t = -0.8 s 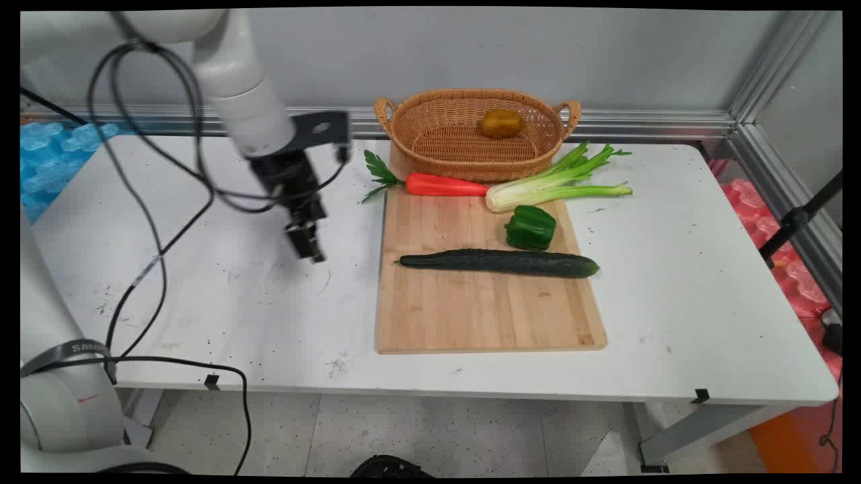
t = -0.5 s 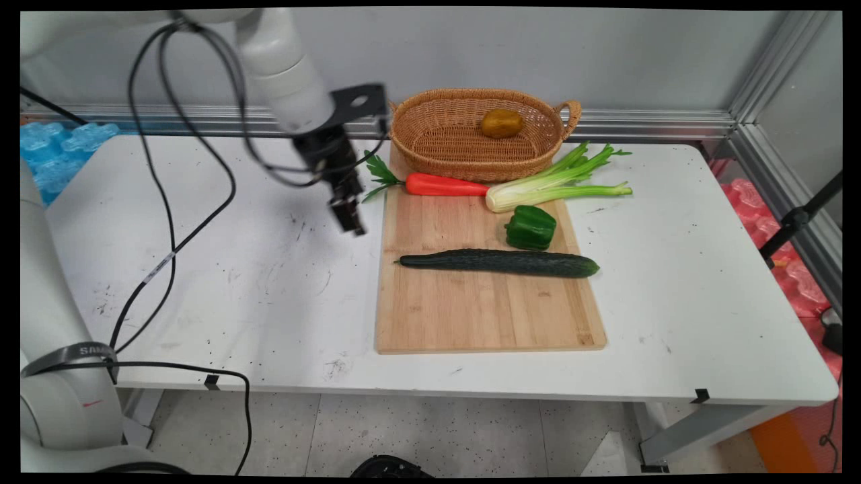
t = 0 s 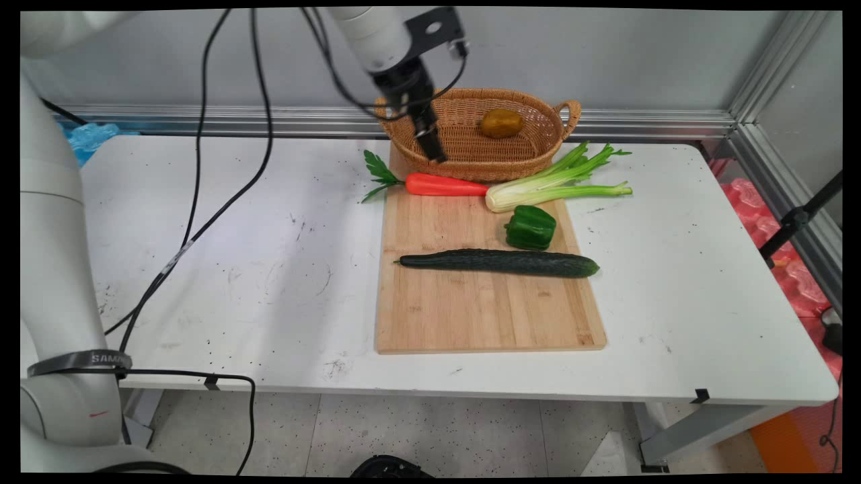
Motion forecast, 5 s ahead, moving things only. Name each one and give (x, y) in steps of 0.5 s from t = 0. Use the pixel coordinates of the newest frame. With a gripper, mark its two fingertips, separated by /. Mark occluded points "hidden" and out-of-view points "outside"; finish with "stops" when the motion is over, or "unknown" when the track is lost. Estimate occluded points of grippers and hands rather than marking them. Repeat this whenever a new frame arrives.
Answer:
black robot gripper: (441, 160)/(430, 153) (466, 140)/(457, 133) (484, 129)/(476, 121) (493, 131)/(485, 123) (496, 133)/(488, 125) (499, 134)/(491, 126) (499, 134)/(491, 126) (499, 135)/(491, 126) (502, 136)/(494, 126) (502, 137)/(495, 126) (513, 128)/(505, 117)

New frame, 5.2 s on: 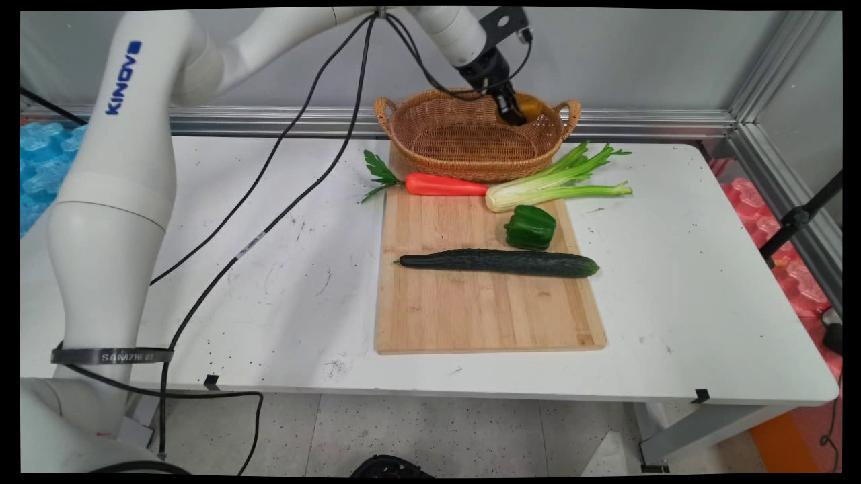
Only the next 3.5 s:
yellow-brown potato: (521, 108) (521, 123) (521, 139) (510, 157) (480, 181) (449, 205) (444, 214) (445, 219)
black robot gripper: (519, 122)/(511, 112) (520, 138)/(512, 126) (521, 154)/(512, 141) (511, 172)/(502, 158) (478, 198)/(471, 182) (445, 223)/(439, 206) (440, 233)/(436, 214) (441, 236)/(437, 218)

